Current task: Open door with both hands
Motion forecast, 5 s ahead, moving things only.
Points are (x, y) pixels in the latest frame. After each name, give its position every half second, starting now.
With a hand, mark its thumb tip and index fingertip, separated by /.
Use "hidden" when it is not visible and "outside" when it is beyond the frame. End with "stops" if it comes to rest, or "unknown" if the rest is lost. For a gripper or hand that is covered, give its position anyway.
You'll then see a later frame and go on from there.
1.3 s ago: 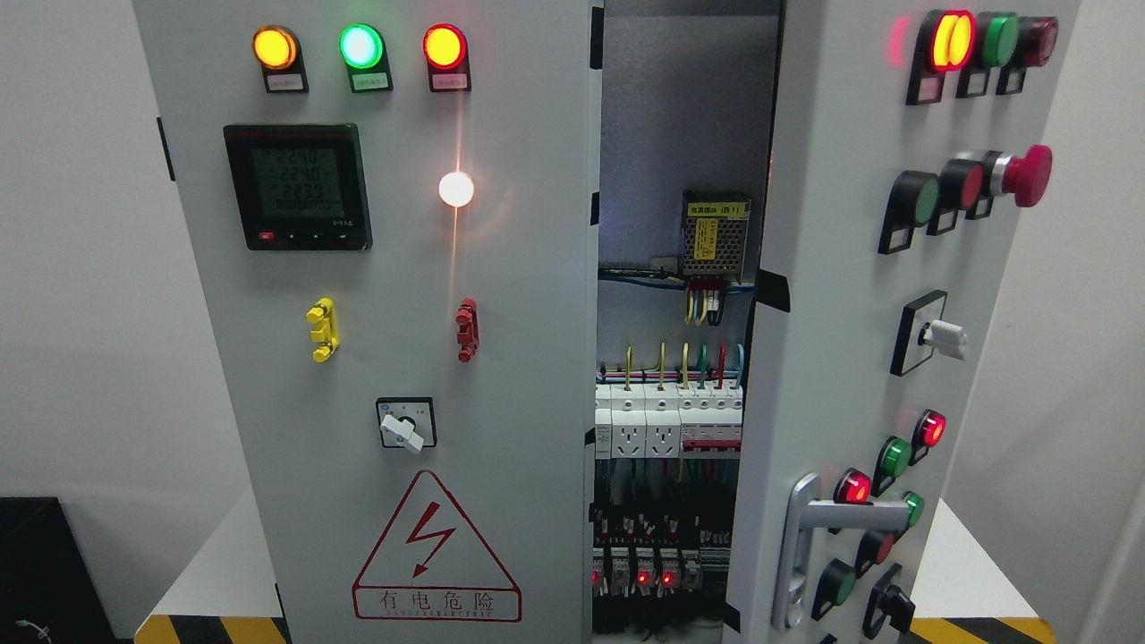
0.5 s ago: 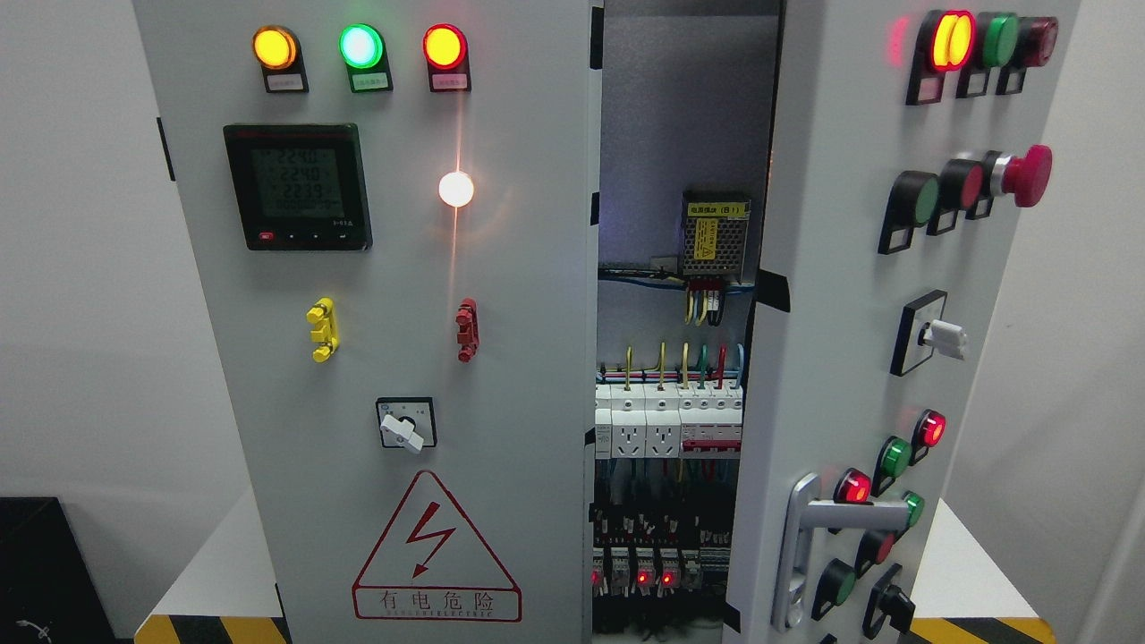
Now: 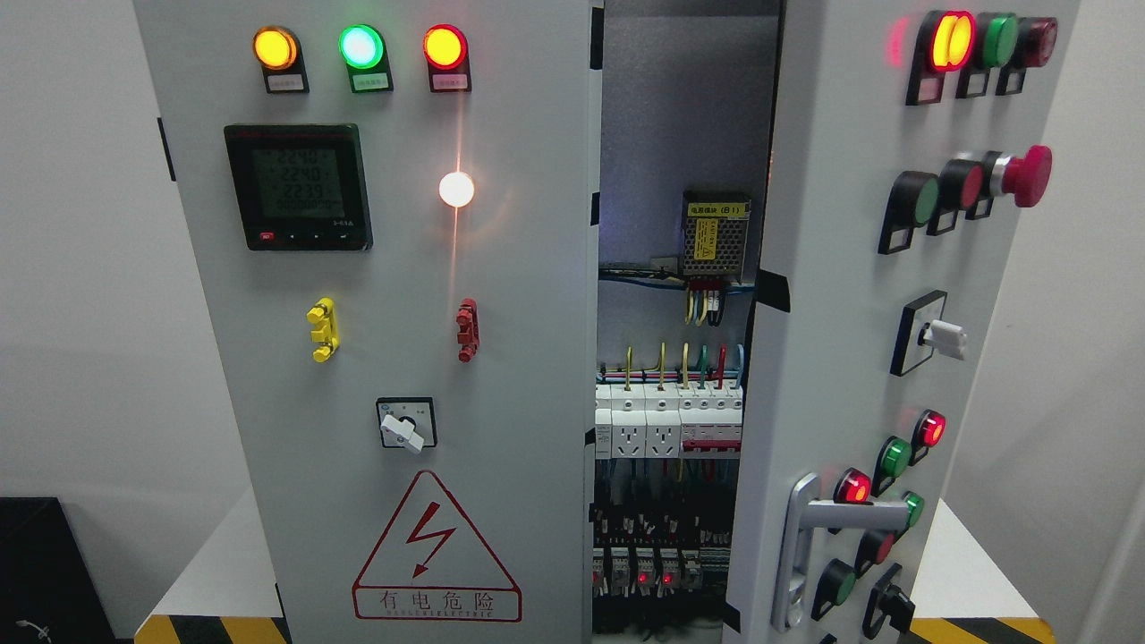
left robot hand: outside outside outside outside outside outside (415, 642)/(510, 630) (426, 610)/(527, 547) (406, 456)/(547, 395) (419, 311)/(569, 280) (487, 250)/(639, 250)

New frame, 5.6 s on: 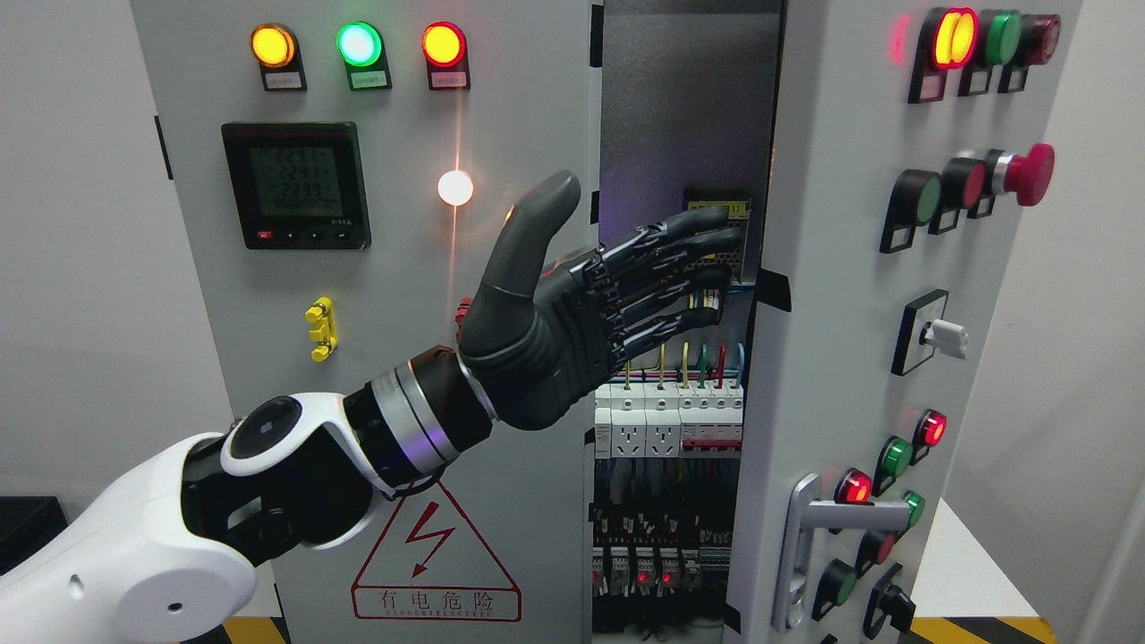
grey cabinet door with handle and buttons: (889, 308) (893, 308) (897, 308) (930, 308) (967, 309) (990, 318) (1013, 327) (1029, 336) (1033, 341) stops
left robot hand: (571, 177)/(725, 215) (628, 184)/(760, 234) (686, 192)/(794, 254) (741, 211)/(851, 276) (804, 233)/(917, 300) (906, 253)/(1005, 322) (1008, 274)/(1092, 344) (1099, 292)/(1143, 370) (1143, 313)/(1143, 401) (1143, 338)/(1143, 427) (1143, 351)/(1143, 442)

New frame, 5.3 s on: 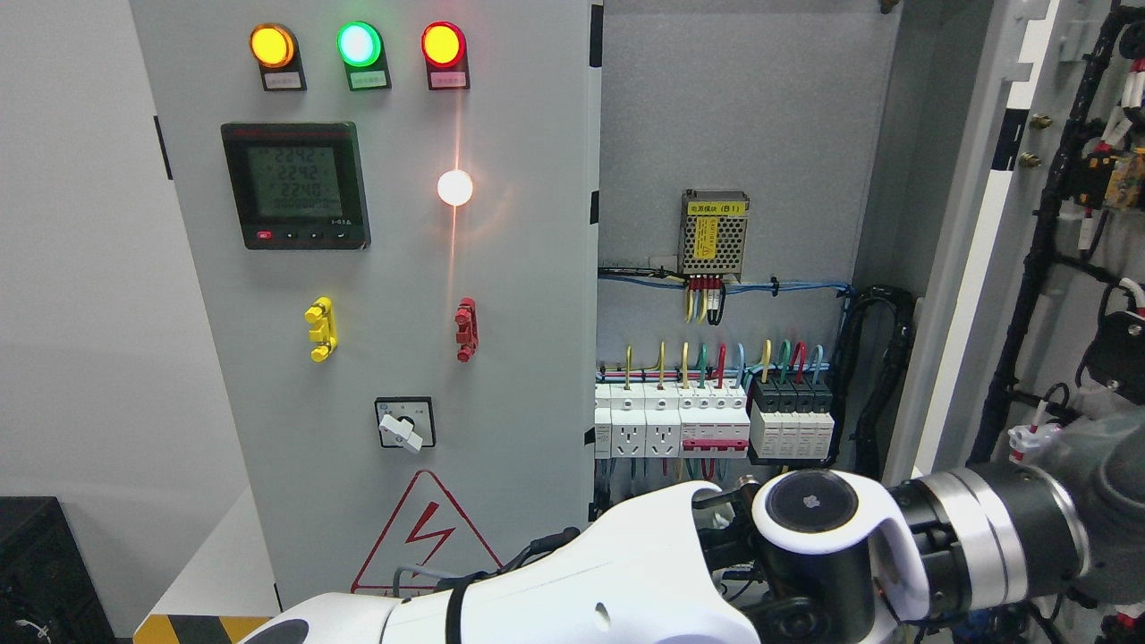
left robot hand: (1143, 354)/(1143, 447) (1143, 340)/(1143, 429) (976, 413)/(1013, 485) (808, 485)/(880, 540) (639, 558)/(748, 596) outside outside outside outside outside outside

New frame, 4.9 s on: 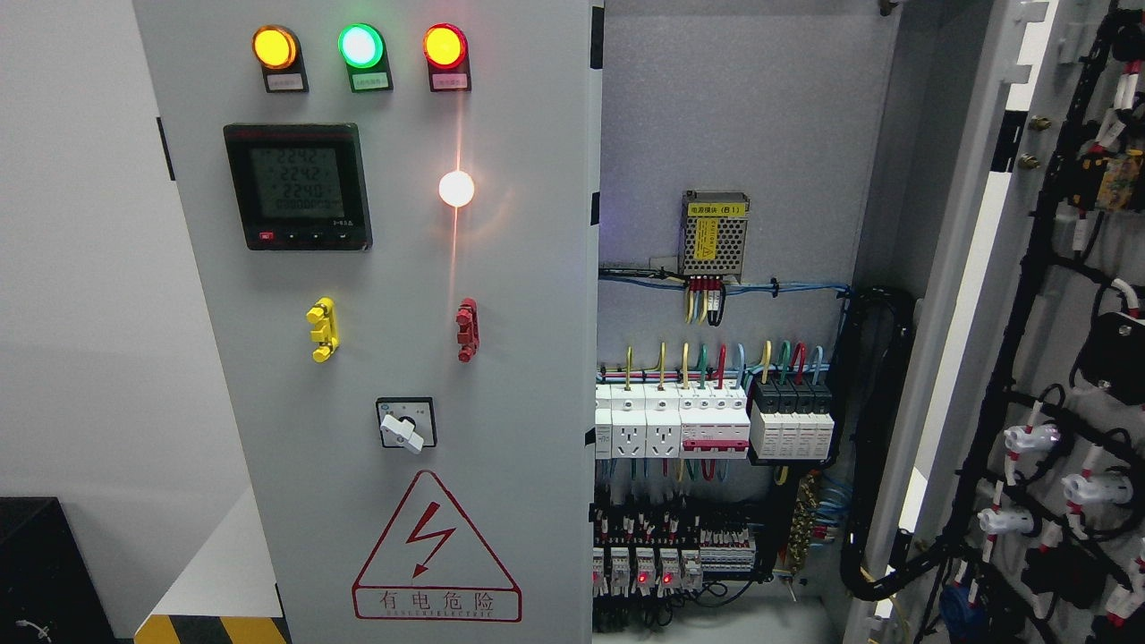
robot's right hand: outside outside outside outside outside outside outside outside outside outside (716, 598)

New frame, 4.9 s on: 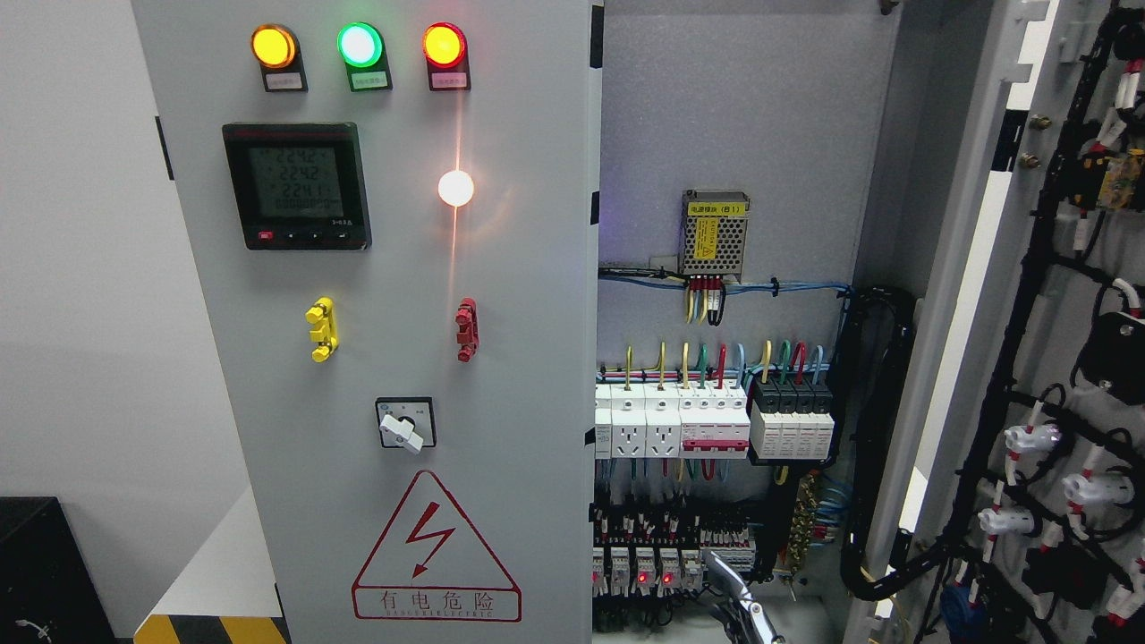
right robot hand: (741, 640)/(705, 555) (720, 552)/(684, 478) (703, 474)/(667, 416) (693, 414)/(654, 373) (682, 374)/(646, 344) (673, 357)/(631, 335) (666, 342)/(619, 327) (670, 337)/(618, 325) (660, 336)/(605, 325) (655, 335)/(596, 326) (650, 334)/(588, 325)

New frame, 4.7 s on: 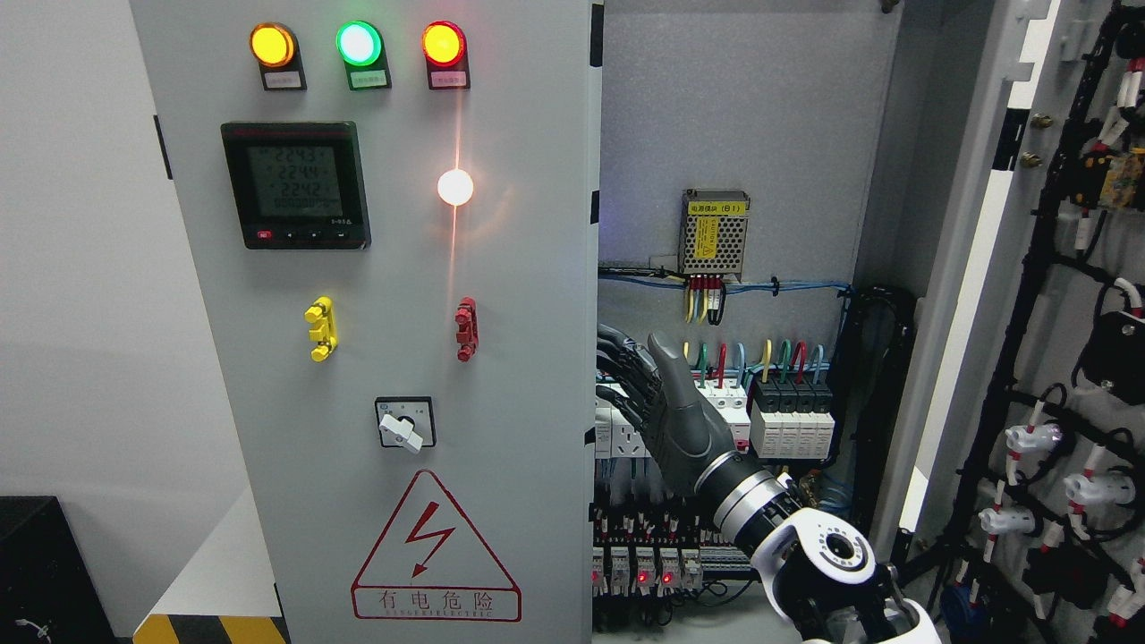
grey cabinet door with meter and warning sign: (394, 308) (394, 308) (394, 308) (394, 308) (392, 308) (392, 308) (390, 308) (376, 308) (358, 308) (307, 308) (286, 308)
right robot hand: (653, 334)/(592, 326) (648, 333)/(586, 324) (651, 326)/(583, 320) (647, 327)/(583, 330) (646, 327)/(582, 333) (650, 329)/(581, 333) (654, 329)/(580, 333) (639, 339)/(560, 341) (619, 350)/(535, 351) (634, 375)/(529, 374) (617, 441)/(504, 440)

